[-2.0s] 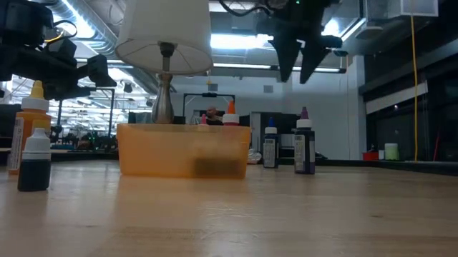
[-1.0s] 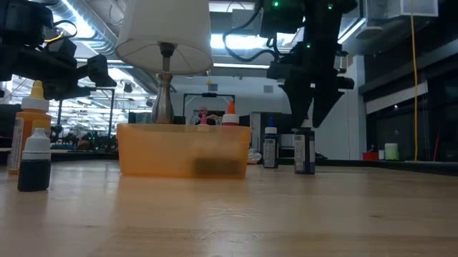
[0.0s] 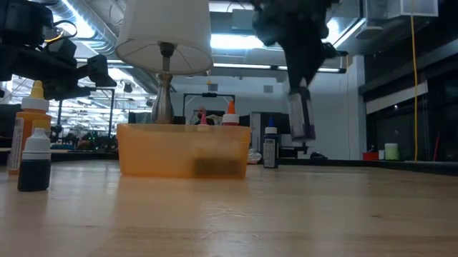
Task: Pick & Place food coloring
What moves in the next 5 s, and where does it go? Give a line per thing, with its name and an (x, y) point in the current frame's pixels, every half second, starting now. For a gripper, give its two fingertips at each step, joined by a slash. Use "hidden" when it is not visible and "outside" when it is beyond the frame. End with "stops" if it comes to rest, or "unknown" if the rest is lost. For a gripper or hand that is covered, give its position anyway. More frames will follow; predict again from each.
purple-capped food coloring bottle: (301, 109) (242, 83) (206, 98) (202, 117) (207, 135) (211, 144) (215, 143) stops
robot's right gripper: (292, 93)/(298, 97) (228, 57)/(232, 65) (201, 79)/(206, 83) (197, 100)/(201, 102) (203, 118)/(207, 118) (203, 126)/(208, 126) (205, 120)/(211, 120) (208, 100)/(216, 101) (211, 74)/(225, 81) (231, 72)/(241, 79) (287, 79)/(285, 84)

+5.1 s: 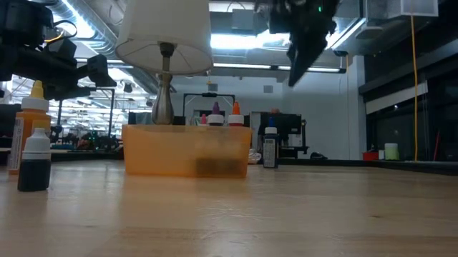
blue-capped food coloring bottle: (270, 145) (270, 145) (270, 145) (270, 145) (270, 145) (277, 120) (284, 96) (291, 71) (226, 61) (190, 97) (175, 120)
robot's right gripper: (293, 89)/(290, 93) (282, 118)/(278, 116) (267, 133)/(264, 132) (269, 137)/(267, 137) (270, 140)/(268, 140) (269, 139)/(268, 139) (288, 108)/(286, 111) (291, 56)/(283, 63) (234, 39)/(226, 47) (190, 82)/(188, 82) (181, 102)/(179, 101)

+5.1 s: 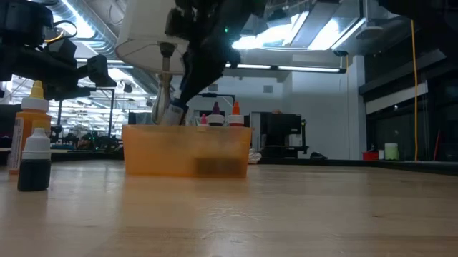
blue-capped food coloring bottle: (172, 124) (179, 130) (186, 136) (193, 143) stops
robot's right gripper: (179, 105)/(177, 105) (197, 121)/(194, 121) (199, 124)/(196, 124) (193, 112)/(192, 111) (169, 71)/(173, 74) (152, 103)/(152, 102) (166, 128)/(163, 124) (178, 134)/(174, 128) (169, 132)/(166, 128) (171, 124)/(167, 120) (162, 122)/(161, 121)

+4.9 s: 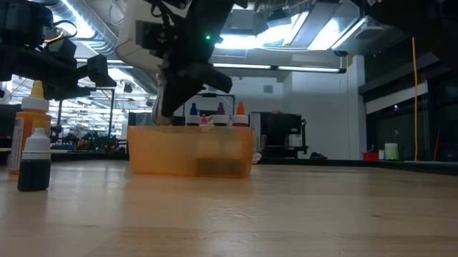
robot's right gripper: (162, 118)/(162, 117) (169, 132)/(169, 132) (179, 136)/(179, 136) (183, 138)/(183, 138) (172, 130)/(172, 130) (182, 95)/(183, 94) (196, 75)/(201, 77) (222, 64)/(227, 71) (276, 75)/(277, 83) (304, 115)/(309, 117) (322, 113)/(332, 115)

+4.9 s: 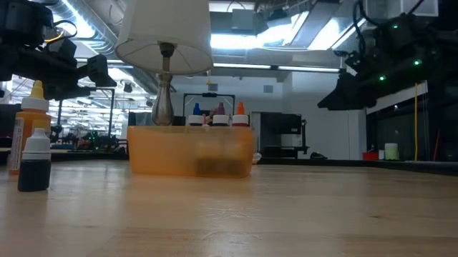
robot's left gripper: (91, 92)/(115, 86) (91, 92)/(115, 86) (91, 92)/(115, 86) (91, 92)/(115, 86) (91, 92)/(115, 86) (91, 92)/(115, 86) (91, 92)/(115, 86) (91, 92)/(115, 86) (91, 92)/(115, 86) (93, 94)/(116, 85) (110, 97)/(127, 77)
robot's right gripper: (317, 111)/(327, 114) (337, 124)/(351, 125) (349, 137)/(365, 139) (348, 124)/(363, 130) (349, 115)/(363, 120) (354, 116)/(358, 118) stops

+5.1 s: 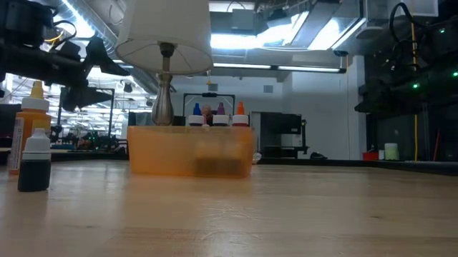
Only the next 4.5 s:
robot's left gripper: (114, 97)/(129, 77) (121, 91)/(132, 65) (117, 73)/(132, 48) (123, 66)/(137, 40) (115, 92)/(134, 73) (108, 103)/(138, 92) (115, 131)/(152, 123) (128, 138)/(160, 137) (127, 139)/(163, 132) (137, 148)/(173, 142)

